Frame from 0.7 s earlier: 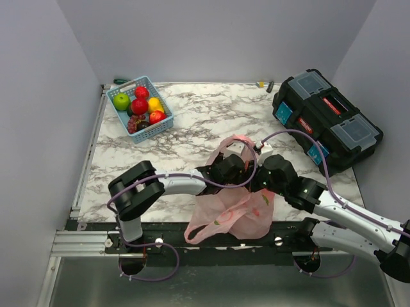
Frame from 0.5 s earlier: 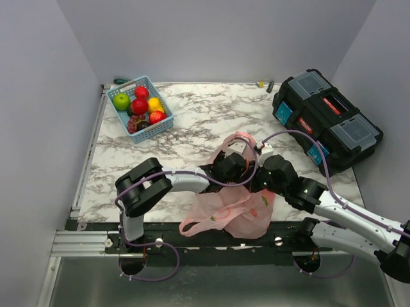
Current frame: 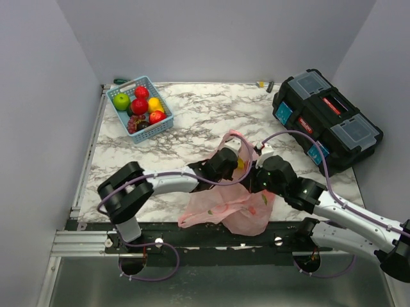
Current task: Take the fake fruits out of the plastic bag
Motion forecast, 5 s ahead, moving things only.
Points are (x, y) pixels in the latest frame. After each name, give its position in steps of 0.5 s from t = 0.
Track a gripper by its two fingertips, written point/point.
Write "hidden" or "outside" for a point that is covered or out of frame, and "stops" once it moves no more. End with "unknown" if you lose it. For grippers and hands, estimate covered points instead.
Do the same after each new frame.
pink plastic bag: (232, 191) (231, 181) (224, 184) (216, 188) (213, 183) (217, 175) (221, 168) (222, 164) (225, 161) stops
yellow fake starfruit: (240, 164) hidden hidden (212, 168) hidden (229, 183) (231, 181) (233, 179) (236, 177) (230, 180) (225, 187)
robot's left gripper: (232, 167)/(233, 168) (223, 179)/(226, 180) (220, 181)/(223, 181) (210, 187)/(221, 190) (217, 174)/(232, 179) (217, 169)/(234, 173) (220, 171)/(231, 174) (227, 173)/(240, 170) (231, 177)/(245, 170) (230, 176)/(236, 174) (226, 168)/(232, 169)
robot's right gripper: (240, 179)/(240, 179) (239, 172)/(239, 172) (231, 171)/(231, 171) (235, 183)/(235, 183) (225, 189)/(243, 184) (238, 200)/(253, 201) (239, 195)/(239, 195) (237, 197)/(237, 197) (237, 196)/(237, 196) (239, 196)/(239, 196) (240, 193)/(240, 193)

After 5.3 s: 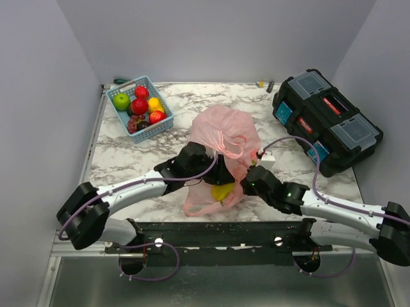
pink plastic bag: (223, 157) (231, 132) (229, 120) (240, 136) (240, 140) (241, 144) stops
yellow fake starfruit: (222, 191) (223, 194) (224, 208) (195, 174) (168, 147) (140, 120) (128, 112) (124, 113) hidden (124, 113) (124, 113)
robot's left gripper: (230, 178)/(235, 180) (234, 182)/(238, 185) (236, 197)/(239, 202) (187, 145)/(194, 146) (146, 114)/(152, 109) (125, 104)/(130, 99) (117, 108)/(128, 97) (126, 103)/(141, 91) (170, 111)/(187, 104) (142, 116)/(162, 123) (132, 120)/(154, 131)
robot's right gripper: (242, 181)/(242, 181) (253, 159)/(253, 159) (258, 147)/(258, 147) (260, 165)/(266, 166) (253, 161)/(272, 163) (250, 162)/(269, 163) (249, 163)/(268, 164) (250, 160)/(269, 162) (263, 151)/(283, 154) (308, 146)/(329, 147) (332, 153)/(351, 154)

